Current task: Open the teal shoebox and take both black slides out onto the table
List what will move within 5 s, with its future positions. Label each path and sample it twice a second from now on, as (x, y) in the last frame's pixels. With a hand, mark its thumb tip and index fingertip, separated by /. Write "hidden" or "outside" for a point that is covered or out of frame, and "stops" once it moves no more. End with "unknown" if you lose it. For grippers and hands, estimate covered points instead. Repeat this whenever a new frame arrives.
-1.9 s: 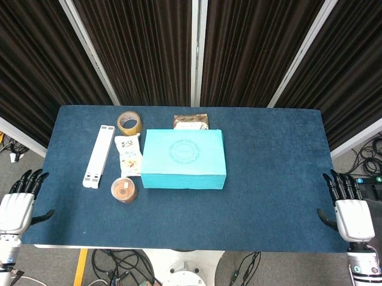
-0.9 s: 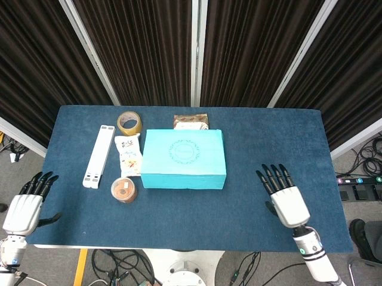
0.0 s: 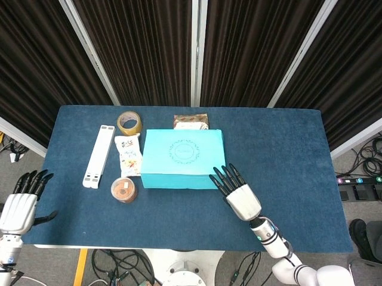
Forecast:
teal shoebox: (184, 159) (184, 159) (184, 159) (183, 158) (182, 157) (182, 155) (182, 153) (181, 142) (181, 136) (181, 133) (180, 129)
right robot hand: (224, 198)/(209, 175) (220, 194)/(203, 172) (219, 191)/(201, 170) (218, 188)/(200, 167) (218, 184)/(200, 162) (217, 176)/(197, 151) (211, 160)/(189, 130) (198, 131)/(179, 92) (184, 115)/(168, 72) (184, 110)/(170, 71) (186, 108)/(173, 70)

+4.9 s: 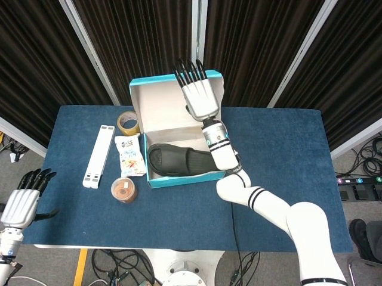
teal shoebox: (180, 129) (182, 131) (183, 133) stops
black slide sandal: (184, 160) (183, 159) (183, 157) (183, 157) (183, 157) (183, 158) (184, 158) (184, 156) (189, 143) (222, 129) (268, 127)
left robot hand: (58, 210)/(56, 173) (59, 210)/(58, 173) (60, 211)/(59, 174) (60, 212)/(59, 174) (58, 212)/(56, 173) (58, 212)/(56, 174) (57, 212)/(56, 174) (58, 212)/(57, 174) (60, 212)/(59, 174) (62, 212)/(62, 174) (64, 212)/(65, 174)
right robot hand: (186, 106)/(174, 68) (186, 121)/(172, 82) (186, 137)/(172, 99) (186, 158)/(174, 123) (179, 171)/(167, 137) (177, 173)/(167, 140) (178, 172)/(168, 139) (180, 169)/(169, 134) (188, 157)/(175, 119) (222, 145)/(213, 104) (269, 145)/(265, 102)

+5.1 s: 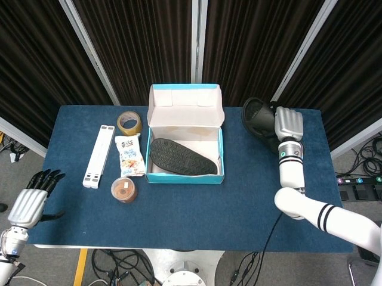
black slide sandal: (272, 127) (278, 136) (272, 142) stops
black slide sandal: (182, 158) (182, 158) (182, 158) (182, 158) (182, 158) (182, 158) (182, 158) (181, 158) (181, 158) (184, 155) (181, 149)
left robot hand: (64, 212)/(65, 174) (65, 213)/(66, 175) (64, 213)/(64, 176) (63, 213)/(64, 175) (63, 213)/(63, 175) (59, 214)/(57, 176) stops
right robot hand: (274, 146)/(270, 102) (281, 151)/(279, 111) (279, 151)/(279, 113) (270, 148)/(268, 109) (214, 162)/(202, 120) (192, 171)/(180, 133) (179, 175)/(170, 139) (176, 175)/(171, 140) (175, 175)/(171, 139) (178, 171)/(175, 135) (175, 166)/(172, 128)

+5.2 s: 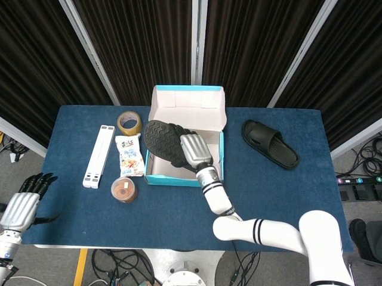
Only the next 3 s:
black slide sandal: (178, 147) (182, 130) (249, 143) (273, 159) (269, 165) (270, 174) (270, 174)
left robot hand: (58, 216)/(57, 177) (60, 216)/(61, 177) (64, 216)/(65, 177) stops
right robot hand: (172, 164)/(169, 124) (177, 150)/(176, 105) (243, 164)/(240, 119) (267, 177)/(268, 137) (266, 181)/(264, 142) (267, 175)/(269, 134) (314, 195)/(314, 163)

